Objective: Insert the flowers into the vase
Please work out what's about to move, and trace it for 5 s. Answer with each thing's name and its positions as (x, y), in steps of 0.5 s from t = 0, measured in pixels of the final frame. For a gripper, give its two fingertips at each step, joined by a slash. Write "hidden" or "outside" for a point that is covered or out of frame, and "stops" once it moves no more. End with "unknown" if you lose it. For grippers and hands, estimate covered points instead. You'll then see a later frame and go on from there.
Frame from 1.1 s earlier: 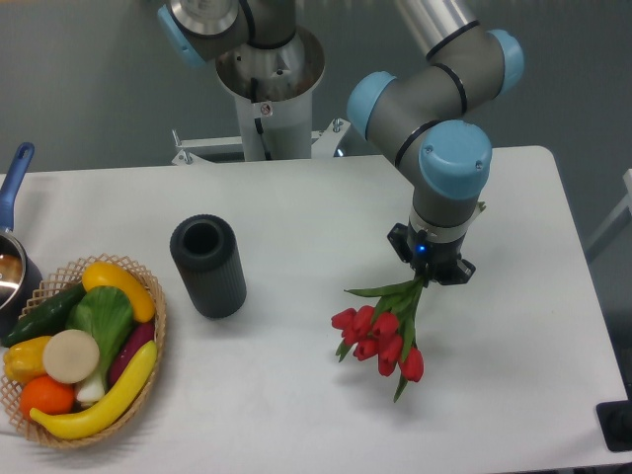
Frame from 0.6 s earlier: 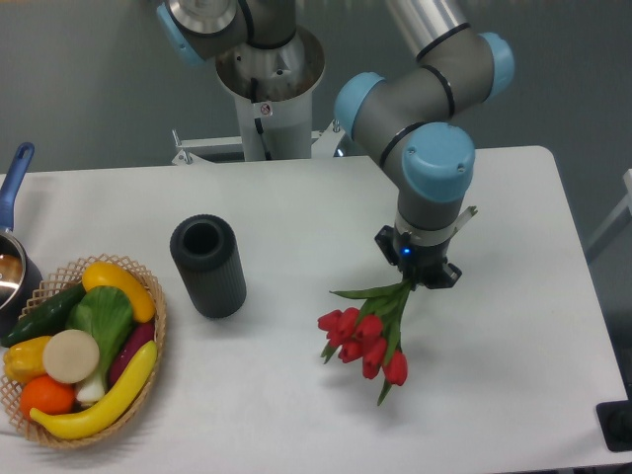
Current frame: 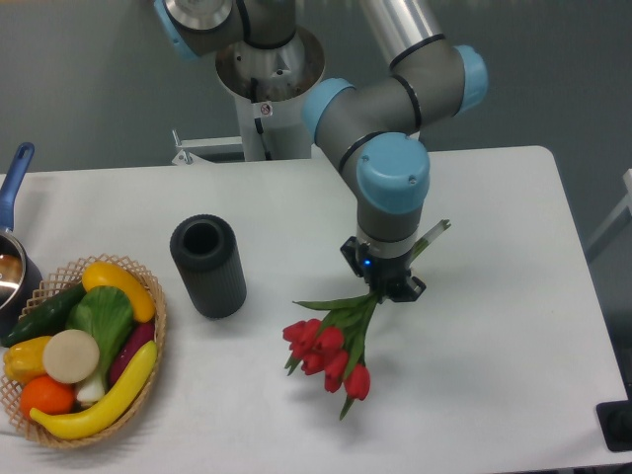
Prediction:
bouquet of red tulips: (345, 333) (309, 357) (247, 362) (166, 304) (137, 228) (124, 156) (123, 159) (130, 174) (142, 197) (157, 219) (171, 237)
gripper: (375, 294)/(375, 294) (350, 324)/(350, 324) (290, 328)/(290, 328) (210, 302)/(210, 302) (160, 212)/(160, 212) (156, 190)/(156, 190) (154, 191)/(154, 191) (158, 205)/(158, 204) (172, 226)/(170, 223) (189, 243)/(180, 230) (230, 254)/(195, 211)

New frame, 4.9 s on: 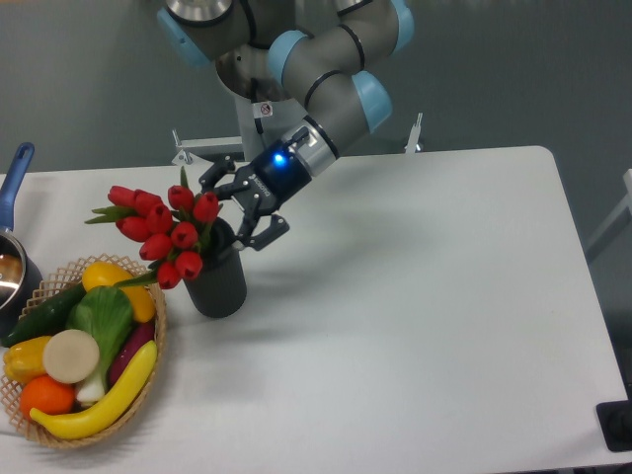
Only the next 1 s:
gripper: (223, 254)/(189, 210) (266, 247)/(225, 207) (348, 227)/(294, 194)

